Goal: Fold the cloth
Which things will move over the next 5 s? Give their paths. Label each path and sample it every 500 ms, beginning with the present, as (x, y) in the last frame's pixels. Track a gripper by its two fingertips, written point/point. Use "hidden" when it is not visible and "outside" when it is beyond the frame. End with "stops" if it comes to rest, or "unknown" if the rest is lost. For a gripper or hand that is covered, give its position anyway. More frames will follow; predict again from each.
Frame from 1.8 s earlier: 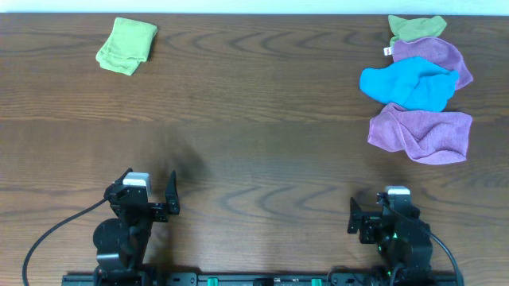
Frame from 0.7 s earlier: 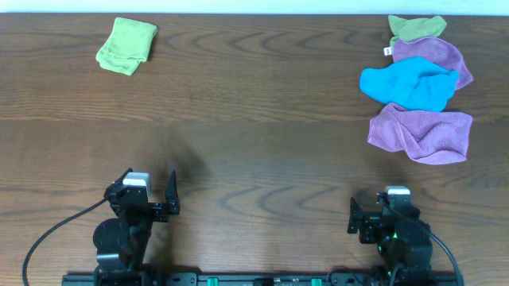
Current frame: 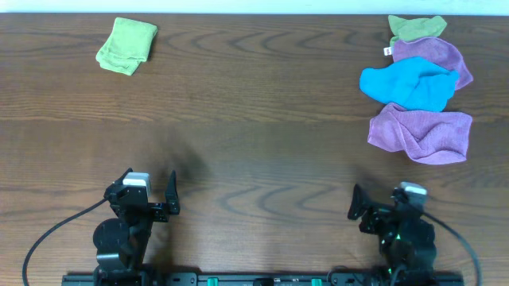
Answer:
purple cloth: (421, 134) (421, 134) (421, 134) (421, 134) (421, 134) (421, 134) (421, 134) (421, 134) (421, 134) (421, 134) (400, 110)
right gripper: (357, 184)/(397, 190) (394, 172)/(429, 173) (431, 160)/(461, 156) (446, 152)/(475, 147) (448, 147)/(475, 143) (450, 155)/(474, 150) (457, 146)/(477, 140) (459, 154)/(472, 149) (459, 154)/(468, 150) (459, 151)/(465, 148) (429, 111)/(433, 108)

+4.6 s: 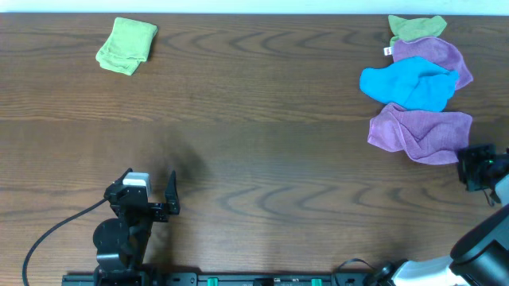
purple cloth: (421, 134) (395, 104) (369, 75) (341, 57) (305, 89) (269, 121) (254, 133) (254, 133) (254, 133) (276, 97) (265, 95)
right gripper: (458, 152)/(463, 149) (422, 101)/(426, 98) (386, 50)/(389, 47) (352, 17)/(355, 13) (328, 52)/(330, 46) (305, 87)/(306, 78) (283, 107)/(284, 99) (278, 111)/(279, 105) (282, 112)/(283, 108) (298, 59)/(299, 55) (288, 65)/(287, 58)

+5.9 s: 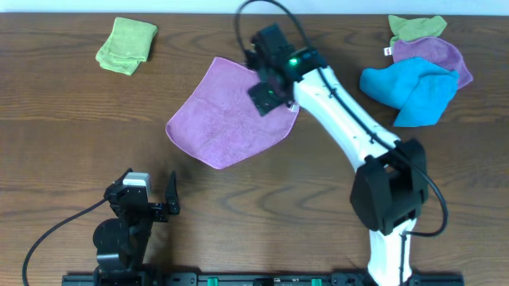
purple cloth: (231, 112) (231, 112) (231, 112) (226, 111) (222, 109) (221, 109) (221, 109) (220, 109) (218, 110) (217, 111) (221, 112)
right gripper: (257, 108)/(252, 95) (278, 131)/(274, 116) (272, 135)/(269, 127) (260, 119)/(260, 115) (265, 101)/(266, 96) (254, 118)/(256, 110) (241, 133)/(244, 125) (237, 133)/(238, 127) (231, 134)/(232, 129) (230, 134)/(229, 131) (245, 136)/(244, 133)

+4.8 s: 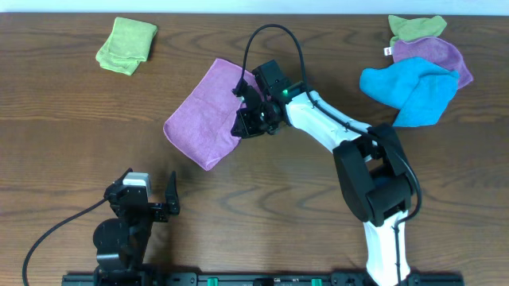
purple cloth: (216, 111) (226, 113) (235, 121) stops
left gripper: (130, 168)/(173, 171) (130, 168)/(173, 171) (130, 168)/(173, 171) (130, 168)/(173, 171) (130, 168)/(173, 171) (139, 168)/(180, 173) (154, 162)/(186, 169) (160, 156)/(188, 154) (178, 127)/(194, 131) (184, 127)/(197, 135) (185, 123)/(196, 133)
right gripper: (233, 134)/(232, 131) (258, 138)/(257, 134) (270, 135)/(267, 130) (277, 127)/(271, 119) (289, 122)/(283, 112) (287, 131)/(281, 113) (294, 121)/(288, 102) (290, 102)/(284, 90) (287, 119)/(279, 115) (289, 151)/(272, 148) (284, 160)/(268, 157)

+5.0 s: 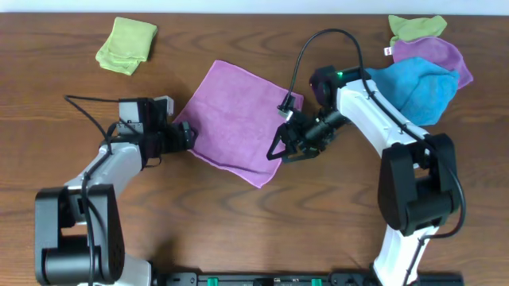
purple cloth: (237, 123) (239, 123) (238, 124) (238, 125) (239, 128) (247, 133) stops
left gripper: (185, 123)/(196, 133) (181, 124)/(186, 129) (178, 134)/(182, 139) (175, 144)/(178, 149) (178, 153)/(181, 158) (197, 170)/(200, 175) (198, 168)/(200, 173) (200, 161)/(205, 174) (189, 149)/(199, 162) (190, 147)/(200, 159) (190, 146)/(201, 158)
right gripper: (284, 160)/(268, 157) (282, 162)/(266, 160) (283, 157)/(271, 156) (285, 149)/(278, 149) (294, 130)/(290, 127) (293, 124)/(289, 120) (305, 137)/(298, 138) (324, 153)/(316, 154) (345, 192)/(328, 175) (320, 189)/(301, 182) (310, 187)/(294, 181)

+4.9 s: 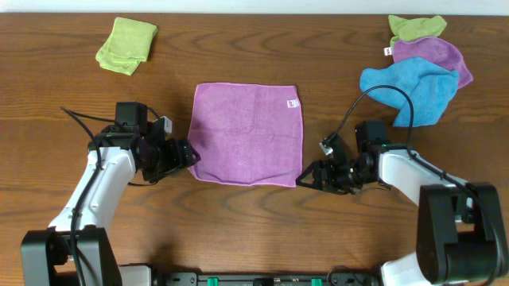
left gripper: (190, 146)/(200, 158) (191, 145)/(202, 157) (192, 144)/(202, 156) (191, 144)/(201, 156) (191, 144)/(201, 156) (191, 143)/(201, 155) (191, 142)/(201, 153) (192, 146)/(202, 158) (197, 157)/(206, 167) (197, 162)/(203, 169) (196, 167)/(200, 172)
right gripper: (313, 188)/(297, 182) (299, 184)/(281, 177) (294, 190)/(279, 182) (293, 182)/(278, 173) (301, 176)/(284, 166) (298, 180)/(283, 173) (296, 185)/(284, 180) (297, 186)/(282, 179) (297, 187)/(286, 180) stops

